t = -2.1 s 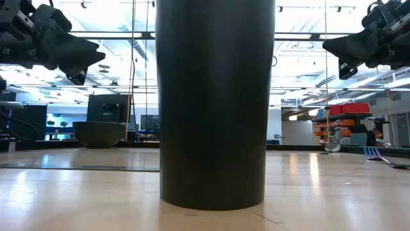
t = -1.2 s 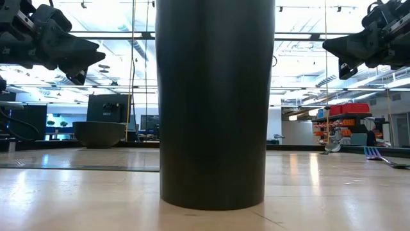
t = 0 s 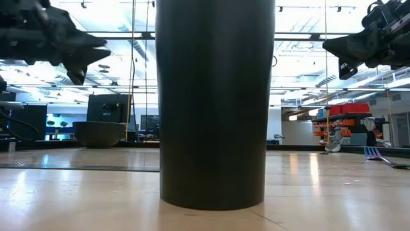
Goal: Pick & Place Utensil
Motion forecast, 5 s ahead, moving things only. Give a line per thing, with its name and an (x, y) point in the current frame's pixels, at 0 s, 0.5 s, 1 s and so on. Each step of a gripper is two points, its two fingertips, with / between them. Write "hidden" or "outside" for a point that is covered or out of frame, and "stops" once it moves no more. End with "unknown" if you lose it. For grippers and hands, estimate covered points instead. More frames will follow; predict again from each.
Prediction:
dark bowl: (99, 134) (99, 134) (99, 134) (99, 134) (99, 134) (96, 134) (97, 128) (102, 107) (100, 99) (98, 119) (97, 126)
robot's left gripper: (111, 54)/(108, 45) (114, 83)/(119, 81) (109, 107)/(123, 105) (105, 124)/(117, 124) (104, 130)/(112, 132) (108, 131)/(110, 132) (112, 125)/(112, 125) (103, 100)/(103, 99) (83, 84)/(82, 83) (80, 117)/(78, 117) (84, 116)/(82, 117)

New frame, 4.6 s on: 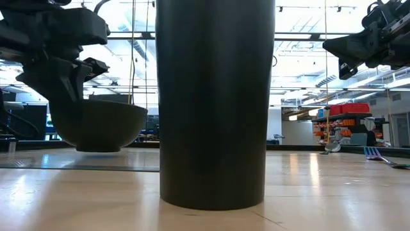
robot's left gripper: (82, 118)/(80, 118) (85, 116)/(82, 117) (84, 117)/(76, 117) (113, 73)/(98, 71) (149, 7)/outside (160, 20)/(155, 6) outside outside outside outside outside
robot's right gripper: (325, 44)/(324, 46) (325, 44)/(324, 46) (325, 44)/(324, 46) (325, 44)/(324, 46) (325, 44)/(324, 46) (321, 32)/(320, 33) outside outside outside outside outside/(254, 19)

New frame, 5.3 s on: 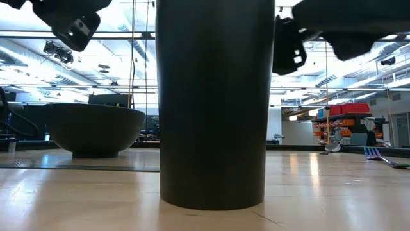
tall black cup: (214, 98) (208, 99) (179, 44) (183, 70) (186, 96) (190, 122) (191, 122) (192, 121) (194, 121) (196, 121) (197, 121)
robot's left gripper: (109, 1)/outside (110, 4)/outside outside outside outside (109, 1)/outside (108, 1)/outside (108, 1)/outside outside (107, 1)/outside (111, 6)/outside
robot's right gripper: (289, 13)/(232, 58) outside/(193, 46) outside/(180, 13) (183, 57)/(199, 68) (184, 92)/(201, 98) (177, 97)/(194, 102) (176, 99)/(196, 106) (184, 113)/(204, 118) (203, 122)/(218, 124) (304, 108)/(293, 109) (263, 95)/(254, 101)

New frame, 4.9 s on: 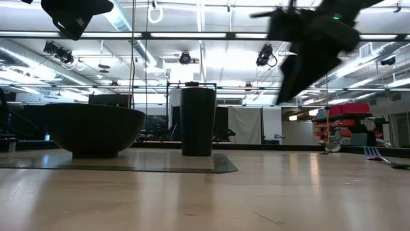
iridescent fork: (387, 160) (387, 160) (387, 160) (387, 160) (387, 160) (387, 160) (387, 160) (387, 160) (387, 160) (375, 159) (315, 117)
robot's left gripper: (111, 6)/outside (112, 4)/outside (112, 4)/outside (112, 4)/outside (111, 3)/outside (112, 6)/outside (117, 11)/outside (119, 11)/outside (119, 11)/outside (123, 10)/outside (133, 27)/(138, 11)
robot's right gripper: (284, 99)/(274, 104) (220, 144)/(222, 139) (201, 139)/(208, 137) (198, 154)/(206, 150) (201, 155)/(206, 150) (369, 140)/(324, 138) outside/(373, 157) (403, 165)/(378, 161) (395, 164)/(381, 163) (383, 164)/(380, 163) (336, 132)/(335, 132)

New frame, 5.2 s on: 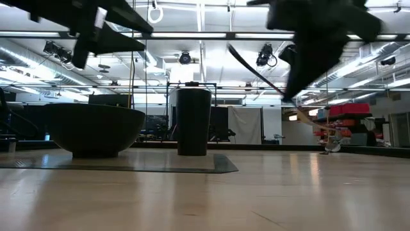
iridescent fork: (281, 92) (261, 82) (250, 77) (248, 74) (248, 74) (200, 77) (153, 80) (105, 83) (102, 110) (102, 112) (104, 116)
robot's left gripper: (145, 47)/(153, 31) (192, 54)/(203, 28) (216, 37)/(233, 14) (225, 38)/(236, 22) (229, 31)/(230, 30) (203, 16)/(203, 15) (145, 13)/(145, 13) (127, 61)/(127, 61) (123, 91)/(124, 90) (125, 92)/(126, 91) (125, 97)/(127, 96)
robot's right gripper: (285, 99)/(285, 99) (245, 69)/(246, 70) (244, 70)/(244, 71) (242, 68)/(242, 68) (242, 67)/(242, 68) (237, 16)/(241, 33) (237, 12)/(241, 31) (235, 19)/(240, 37) (231, 20)/(237, 38) (230, 18)/(236, 36) (227, 20)/(234, 37)

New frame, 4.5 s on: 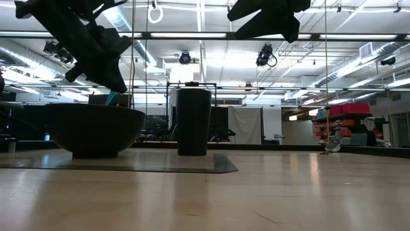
iridescent fork: (102, 112) (104, 116) (105, 121) stops
silver spoon: (331, 149) (331, 149) (331, 149) (331, 149) (331, 149) (331, 149) (330, 149) (330, 150) (332, 151) (322, 155) (321, 157)
robot's left gripper: (125, 92)/(126, 91) (125, 97)/(127, 96) (125, 103)/(130, 103) (113, 96)/(121, 95) (108, 89)/(115, 86) (106, 91)/(111, 88) (105, 90)/(111, 87) (105, 90)/(111, 87) (114, 80)/(121, 77) (135, 56)/(141, 49) (135, 55)/(141, 48)
robot's right gripper: (230, 18)/(236, 36) (227, 20)/(234, 37) (226, 18)/(232, 36) (241, 74)/(250, 79) (280, 111)/(292, 109) (312, 139)/(326, 138) (320, 153)/(329, 154) (330, 159)/(332, 159) (337, 155)/(338, 155) (329, 160)/(329, 160) (306, 145)/(309, 145)

